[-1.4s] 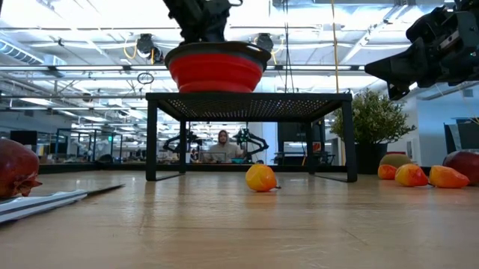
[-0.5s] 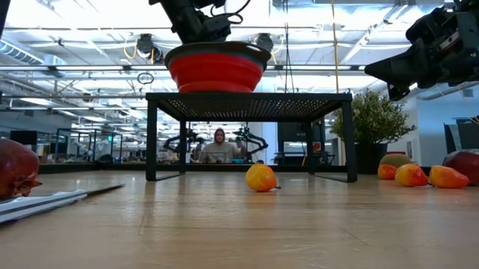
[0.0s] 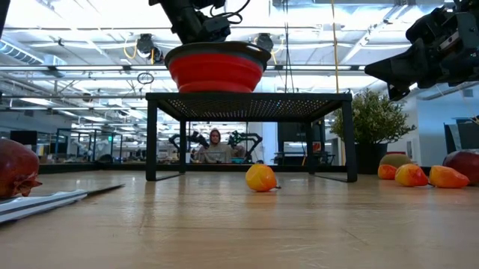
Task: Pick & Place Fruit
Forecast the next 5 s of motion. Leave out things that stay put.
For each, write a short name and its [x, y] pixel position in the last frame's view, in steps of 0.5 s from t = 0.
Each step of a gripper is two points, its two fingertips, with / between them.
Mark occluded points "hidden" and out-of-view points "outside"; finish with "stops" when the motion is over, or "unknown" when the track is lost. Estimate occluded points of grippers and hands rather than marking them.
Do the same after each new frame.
robot's left gripper: [216, 87]/[224, 80] [215, 88]/[225, 80] [217, 51]/[225, 40] outside outside outside [173, 2]/[173, 2] [143, 7]/[143, 7] [131, 27]/[130, 27] [129, 43]/[129, 42] [129, 49]/[129, 48]
robot's right gripper: [364, 91]/[364, 91] [364, 91]/[364, 91] [364, 91]/[364, 91] [364, 91]/[364, 91] [364, 90]/[364, 90] [363, 79]/[363, 79] [363, 55]/[363, 55] [358, 52]/[358, 52] [355, 37]/[355, 37] [354, 50]/[354, 50] [374, 84]/[374, 84]

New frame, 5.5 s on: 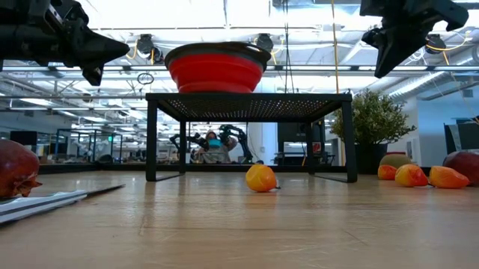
robot's right gripper: [377, 86]/[377, 86] [378, 87]/[377, 87] [382, 87]/[374, 87] [404, 122]/[384, 116] [413, 143]/[385, 134] [408, 153]/[381, 147] [411, 162]/[383, 157] [413, 167]/[385, 162] [413, 178]/[387, 168] [410, 177]/[388, 168] [404, 169]/[388, 160]

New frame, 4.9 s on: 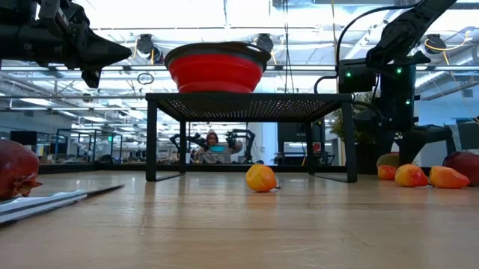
brown kiwi: [392, 164] [389, 151] [384, 139] [351, 95] [337, 61] [329, 31] [323, 7] hidden hidden hidden hidden
robot's right gripper: [406, 174]/[389, 166] [397, 157]/[385, 148] [388, 152]/[383, 146] [348, 105]/[352, 105] [320, 37]/[326, 48] [323, 13]/[325, 30] outside/[320, 17] outside/[317, 6] outside outside outside/[285, 8]

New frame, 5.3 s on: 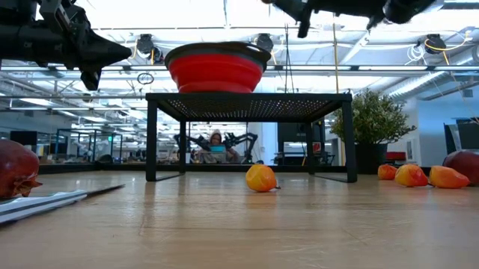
brown kiwi: [269, 0] [242, 7] [232, 19] [232, 38] [228, 52] hidden hidden hidden hidden hidden hidden
robot's right gripper: outside/[267, 7] [238, 2]/[240, 21] [225, 24]/[230, 38] [230, 48]/[234, 57] [226, 63]/[232, 69] [227, 64]/[232, 69] [227, 65]/[234, 72] [228, 54]/[234, 62] [250, 27]/[253, 33] [285, 17]/[285, 17] [329, 29]/[329, 29]

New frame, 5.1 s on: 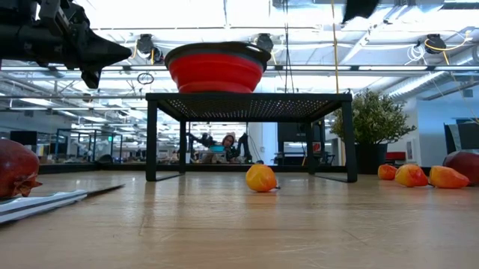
small red-orange pear: [388, 173] [388, 173] [388, 173] [388, 173] [388, 173] [388, 173] [388, 173] [388, 173] [388, 173] [384, 160] [378, 140]
robot's right gripper: [347, 36]/[347, 36] [411, 59]/[411, 59] [421, 68]/[422, 69] [423, 98]/[428, 100] [418, 137]/[424, 136] [390, 157]/[398, 158] [377, 164]/[384, 166] [382, 182]/[389, 180] [383, 187]/[388, 185] [384, 186]/[386, 185] [383, 178]/[386, 177]

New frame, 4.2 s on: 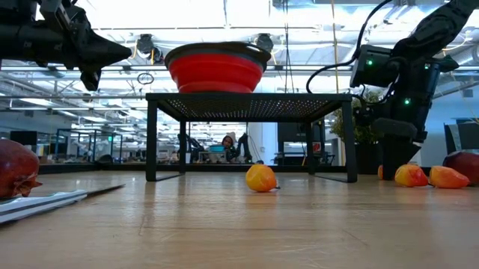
small red-orange pear: [388, 173] [382, 152] [376, 132] [366, 106] [341, 58] [316, 16] [297, 7] hidden [249, 0] [251, 4] [255, 13]
robot's left gripper: [132, 53]/[131, 52] [132, 53]/[131, 52] [132, 44]/[132, 43] [133, 35]/[132, 34] [133, 36]/[133, 34] [134, 42]/[131, 21] [136, 33]/[129, 1] [160, 18]/outside [189, 3]/outside [218, 9]/outside [239, 18]/outside
robot's right gripper: [383, 187]/[387, 185] [382, 184]/[385, 183] [381, 165]/[385, 166] [360, 112]/[364, 115] [328, 42]/[330, 48] [304, 20]/[306, 27] [283, 9]/[285, 15] outside [237, 4]/[239, 4] [245, 19]/[247, 15] [248, 28]/[251, 23]

